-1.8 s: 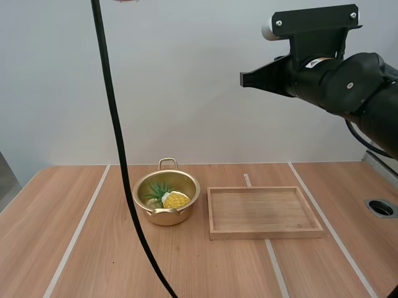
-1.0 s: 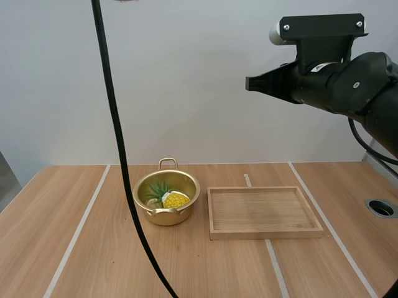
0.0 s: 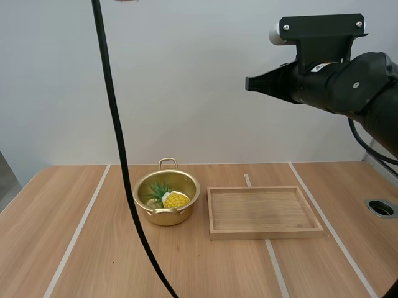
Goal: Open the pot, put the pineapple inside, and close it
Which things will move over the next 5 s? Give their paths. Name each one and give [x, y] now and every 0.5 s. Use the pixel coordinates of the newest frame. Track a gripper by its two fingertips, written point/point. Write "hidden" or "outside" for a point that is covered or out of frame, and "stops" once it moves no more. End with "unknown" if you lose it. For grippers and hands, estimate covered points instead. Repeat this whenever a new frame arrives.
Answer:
gold pot lid: hidden [134, 6] [151, 43] [155, 101] [155, 138] [155, 165] [160, 175] [164, 182] [166, 186] stops
robot's left gripper: outside outside [143, 34]/[157, 38] [148, 95]/[160, 98] [149, 135]/[159, 139] [151, 156]/[161, 160] [157, 165]/[166, 169] [159, 175]/[168, 179] [162, 179]/[171, 183] stops

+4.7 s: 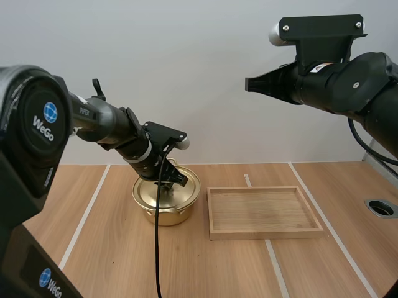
robot's left gripper: [163, 180]/[171, 183] [164, 181]/[172, 185] [154, 177]/[178, 186] [155, 174]/[179, 181] [161, 126]/[173, 129] [161, 91]/[161, 91] [117, 29]/[117, 29] [102, 46]/[102, 46] [108, 110]/[108, 110] [103, 155]/[103, 155] [103, 156]/[103, 156]
robot's right gripper: [278, 77]/[278, 77] [278, 77]/[278, 77] [278, 77]/[278, 77] [278, 77]/[278, 77] [278, 77]/[278, 77] [278, 77]/[278, 77] [283, 68]/[283, 68] [295, 59]/[295, 59] [296, 140]/[296, 140] [300, 170]/[300, 170] [300, 172]/[300, 172]

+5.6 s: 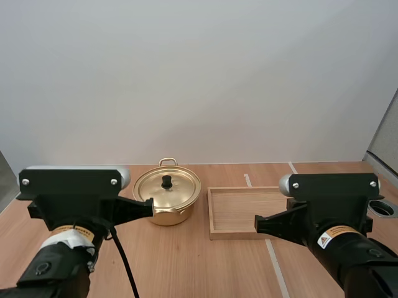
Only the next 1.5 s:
robot's left gripper: [110, 178]/[110, 178] [115, 201]/[115, 201] [120, 201]/[120, 201] [120, 201]/[120, 201]
robot's right gripper: [291, 202]/[291, 202] [287, 217]/[287, 217] stops

